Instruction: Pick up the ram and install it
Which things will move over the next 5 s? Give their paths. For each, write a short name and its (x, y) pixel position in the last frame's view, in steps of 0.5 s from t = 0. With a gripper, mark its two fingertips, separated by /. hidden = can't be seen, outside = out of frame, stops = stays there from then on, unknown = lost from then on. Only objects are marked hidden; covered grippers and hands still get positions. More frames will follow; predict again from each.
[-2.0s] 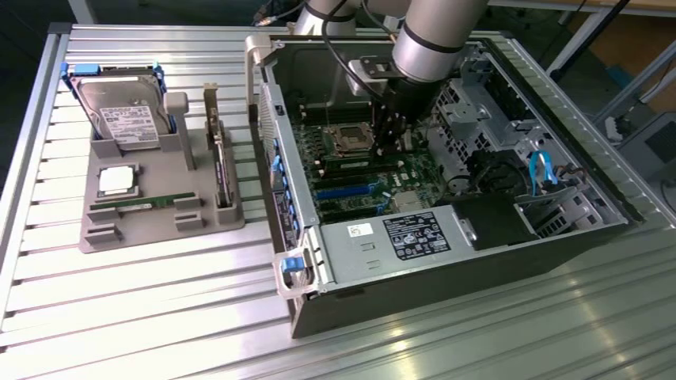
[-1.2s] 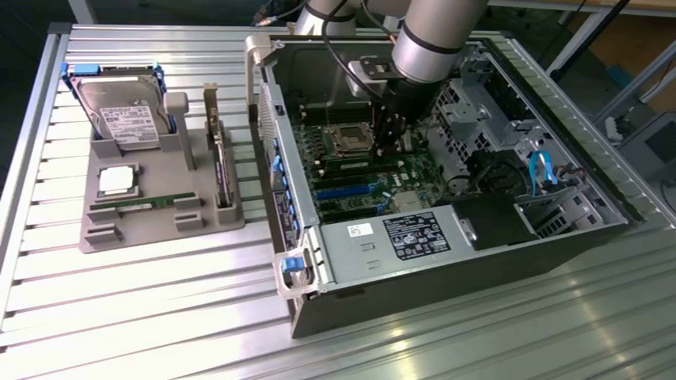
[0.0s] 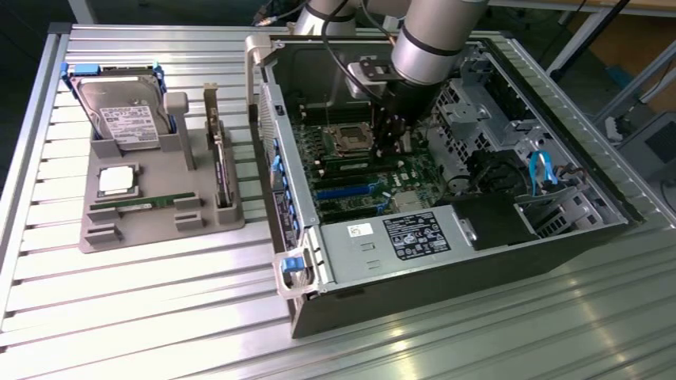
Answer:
black robot gripper: (375, 164)/(374, 159) (375, 165)/(374, 160) (376, 167)/(373, 158) (378, 166)/(374, 155) (380, 163)/(376, 150) (384, 154)/(379, 141) (387, 144)/(383, 132) (391, 135)/(387, 123) (393, 130)/(389, 119) (396, 126)/(390, 115) (397, 124)/(391, 112)

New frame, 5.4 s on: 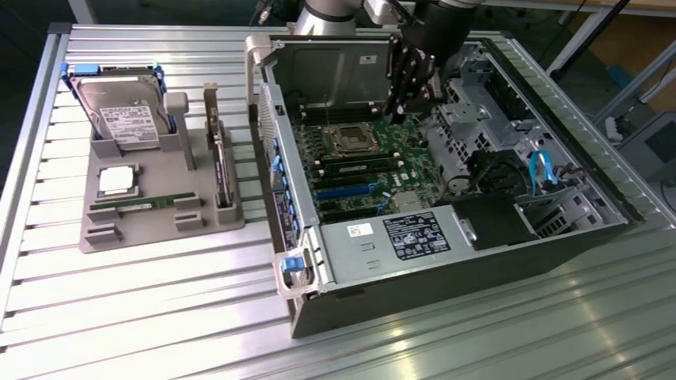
black robot gripper: (397, 122)/(392, 111) (397, 122)/(392, 111) (397, 122)/(392, 111) (397, 122)/(393, 112) (396, 120)/(395, 115) (397, 119)/(396, 115) (398, 119)/(397, 115) (404, 119)/(402, 115) (410, 119)/(409, 115) (417, 119)/(416, 115) (419, 121)/(418, 117)

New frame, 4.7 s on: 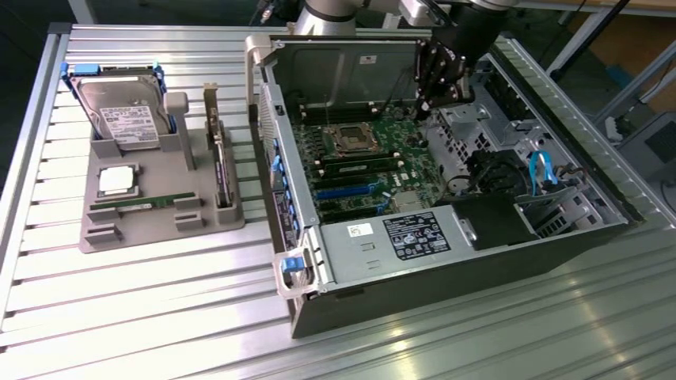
black robot gripper: (420, 119)/(419, 115) (419, 123)/(418, 119) (416, 128)/(415, 124) (413, 133)/(412, 129) (411, 136)/(410, 132) (410, 139)/(409, 135) (408, 142)/(407, 138) (407, 145)/(406, 141) (406, 147)/(405, 143) (404, 151)/(403, 146) (402, 154)/(401, 150)

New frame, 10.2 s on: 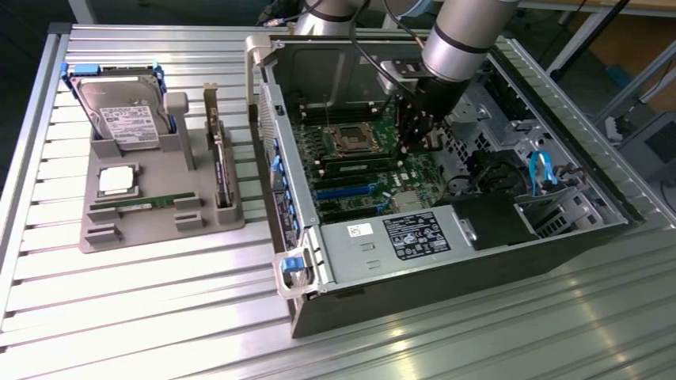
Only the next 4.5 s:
black robot gripper: (399, 160)/(398, 156) (400, 160)/(398, 156) (401, 156)/(400, 152) (401, 155)/(400, 150) (396, 155)/(395, 150) (387, 155)/(386, 151) (378, 156)/(377, 152) (369, 157)/(368, 153) (362, 158)/(361, 154) (354, 159)/(353, 155)

